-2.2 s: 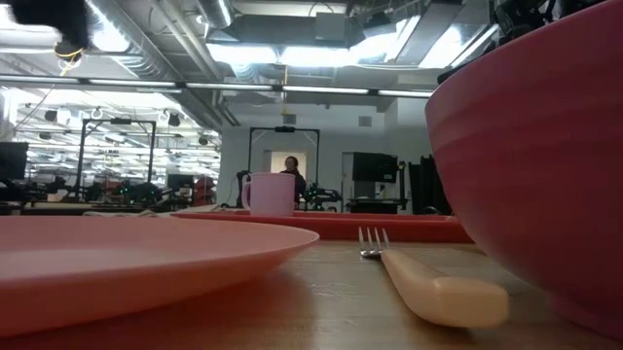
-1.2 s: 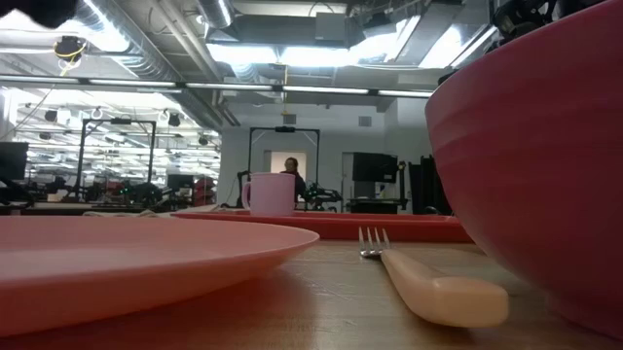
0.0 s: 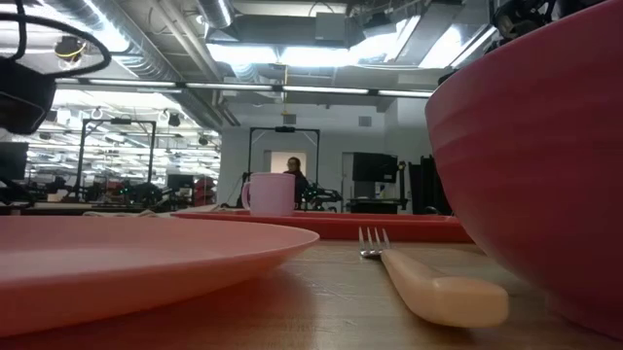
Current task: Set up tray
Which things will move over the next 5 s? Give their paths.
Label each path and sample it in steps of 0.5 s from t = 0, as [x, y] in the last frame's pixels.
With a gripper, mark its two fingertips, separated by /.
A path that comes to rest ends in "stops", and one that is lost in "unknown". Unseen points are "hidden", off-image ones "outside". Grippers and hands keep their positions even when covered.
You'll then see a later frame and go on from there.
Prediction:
pink plate: [97, 264] [97, 264] [103, 267] [106, 256] [122, 215] [170, 197] [225, 186] [270, 179] [275, 187] [276, 195] [272, 200]
robot's left gripper: outside outside outside outside [42, 139]/[42, 139] [115, 105]/[115, 105] [161, 136]/[161, 136] [200, 143]/[200, 143] [211, 155]/[211, 155] [217, 176]/[217, 176] [207, 183]/[208, 183]

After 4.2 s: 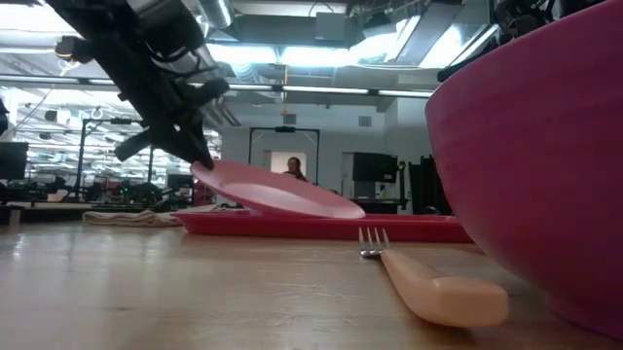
pink plate: [277, 191] [274, 198] [271, 201] [276, 205] [278, 206] [278, 218] stops
robot's left gripper: [210, 169]/[210, 169] [211, 180]/[212, 180] [204, 189]/[204, 189] [212, 195]/[212, 194] [210, 196]/[213, 194] [208, 197]/[215, 193] [222, 178]/[230, 173] [228, 138]/[231, 135] [238, 118]/[238, 118] [249, 96]/[249, 96] [257, 83]/[257, 83]
robot's right gripper: [437, 77]/[437, 78] [437, 77]/[437, 78] [437, 77]/[437, 78] [437, 77]/[437, 78] [437, 77]/[437, 78] [437, 77]/[437, 78] [437, 77]/[437, 78] [437, 77]/[437, 78] [440, 86]/[439, 87] [447, 91]/[447, 91] [470, 89]/[470, 89]

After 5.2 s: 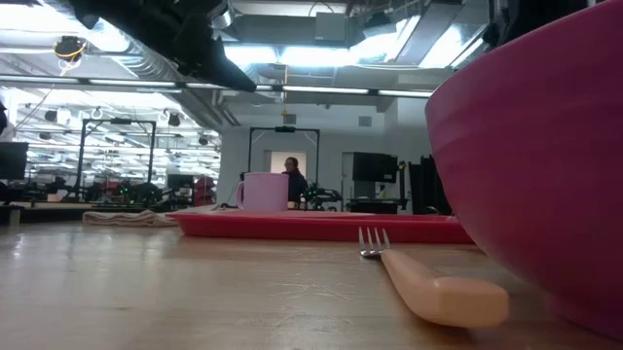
magenta bowl: [584, 170] [584, 170] [584, 170] [584, 170] [584, 170] [584, 170] [584, 170] [585, 170] [597, 168] [585, 157] [521, 136]
robot's left gripper: [254, 88]/[254, 88] [254, 89]/[254, 89] [254, 89]/[254, 89] [254, 89]/[254, 89] [253, 90]/[253, 89] [252, 91]/[252, 91] [235, 42]/[235, 42] [198, 2]/[198, 2] [190, 13]/[190, 13] [196, 7]/[196, 7] outside
robot's right gripper: [492, 78]/[492, 78] [570, 54]/[568, 55] outside outside outside outside outside outside outside outside [557, 77]/[557, 78]

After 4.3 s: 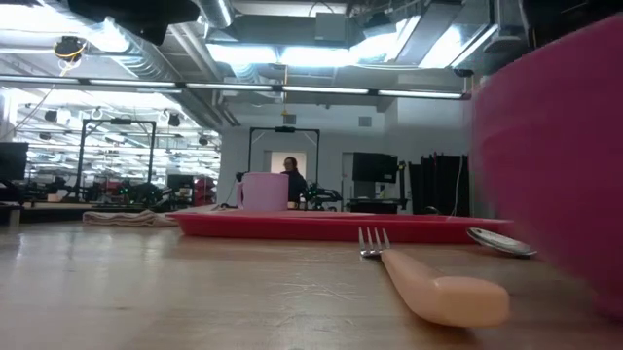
magenta bowl: [611, 165] [547, 145] [482, 124] [418, 103] [408, 110] [400, 114] [392, 116] [381, 119] [363, 112] [356, 107] [356, 110]
robot's left gripper: [196, 8]/[195, 8] [198, 2]/[197, 2] outside outside [290, 6]/[289, 10] [283, 31]/[277, 38] [301, 50]/[292, 51] [326, 46]/[317, 49] [323, 52]/[313, 55] [312, 70]/[305, 72] [308, 74]/[305, 74]
robot's right gripper: outside outside [484, 101]/[484, 102] [422, 125]/[422, 125] [413, 132]/[414, 133] [414, 131]/[414, 132] [412, 132]/[412, 132] [397, 141]/[397, 142] [373, 124]/[373, 125] stops

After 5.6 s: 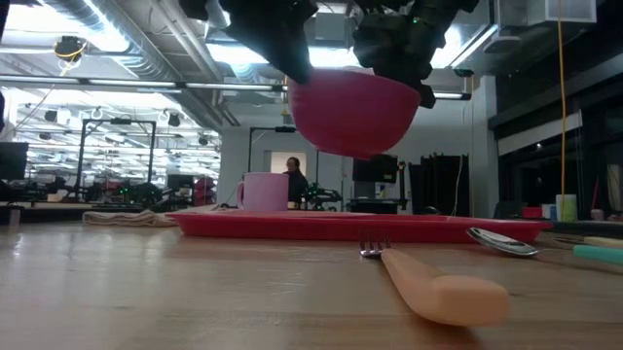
magenta bowl: [353, 111] [341, 120] [329, 129] [310, 129] [293, 131] [279, 138] [287, 154] [284, 183] [285, 190] stops
robot's left gripper: [305, 81]/[298, 82] [296, 111]/[291, 113] [288, 115]/[287, 115] [270, 119]/[270, 119] [262, 87]/[262, 87] [256, 115]/[256, 115] [269, 135]/[269, 135] [271, 162]/[271, 162] [270, 174]/[269, 174] [269, 174]/[266, 174] [264, 169]/[257, 169]
robot's right gripper: [371, 121]/[371, 122] [371, 122]/[372, 123] [361, 111]/[364, 116] [354, 88]/[359, 99] [363, 68]/[363, 68] [386, 70]/[386, 71] [399, 87]/[399, 88] stops

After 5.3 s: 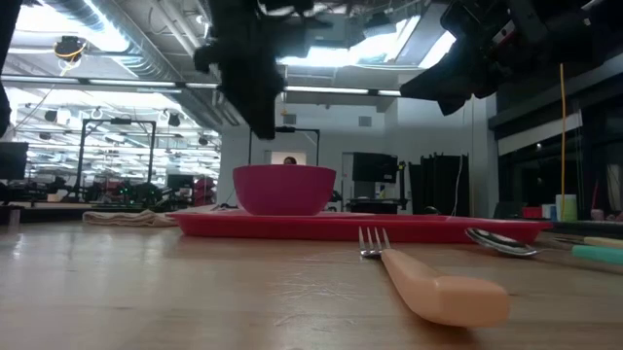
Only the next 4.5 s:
robot's left gripper: [270, 137]/[263, 136] [272, 71]/[269, 71] [228, 70]/[228, 70] [186, 112]/[186, 112] [172, 142]/[171, 143] [171, 142]/[173, 143] [162, 163]/[164, 166] [159, 176]/[163, 183] [153, 186]/[161, 193] [152, 205]/[159, 215]
robot's right gripper: [400, 91]/[400, 91] [400, 91]/[400, 91] [403, 98]/[403, 98] [401, 99]/[401, 100] [397, 105]/[397, 106] [393, 103]/[393, 103] [389, 108]/[389, 108] stops

